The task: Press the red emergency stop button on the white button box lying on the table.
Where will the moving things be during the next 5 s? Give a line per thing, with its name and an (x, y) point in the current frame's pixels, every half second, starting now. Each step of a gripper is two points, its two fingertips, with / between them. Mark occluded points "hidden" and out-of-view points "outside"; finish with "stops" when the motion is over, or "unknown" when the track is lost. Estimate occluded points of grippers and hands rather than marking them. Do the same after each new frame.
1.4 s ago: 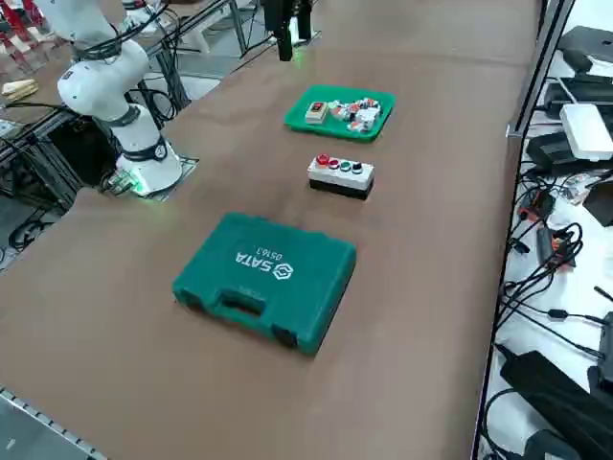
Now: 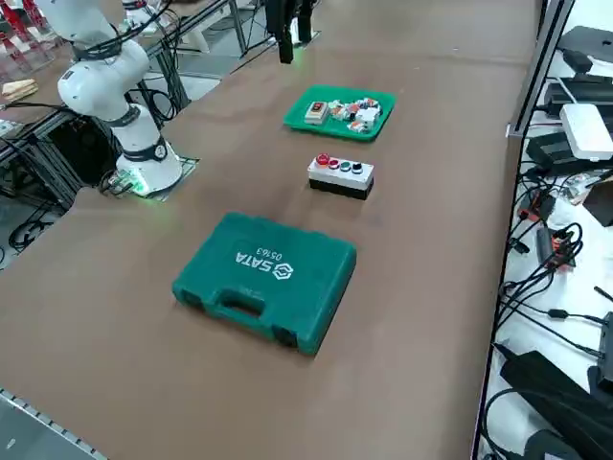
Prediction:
gripper: (286, 63)/(306, 42) (284, 64)/(303, 44) (291, 65)/(297, 58) (295, 75)/(295, 75) (291, 96)/(292, 96) (310, 123)/(310, 122) (321, 140)/(321, 140) (323, 148)/(323, 147) (323, 156)/(323, 156) stops

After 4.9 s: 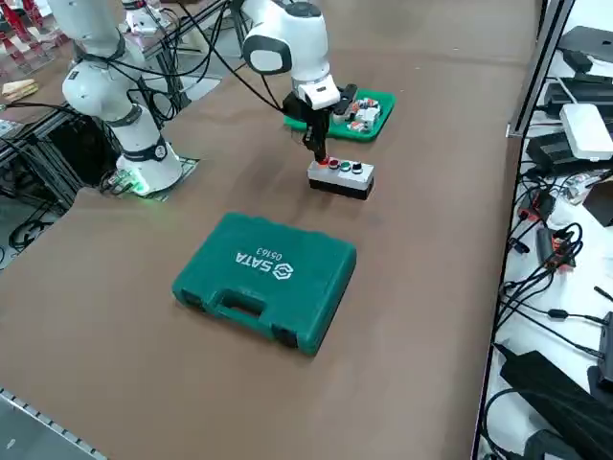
gripper: (320, 158)/(321, 158) (322, 159)/(322, 159) (322, 159)/(322, 159) (322, 160)/(322, 160) (324, 161)/(324, 160) (324, 160)/(324, 160) (319, 148)/(319, 148) (324, 124)/(326, 121) (316, 112)/(330, 97) (309, 105)/(330, 83) (291, 76)/(310, 54)

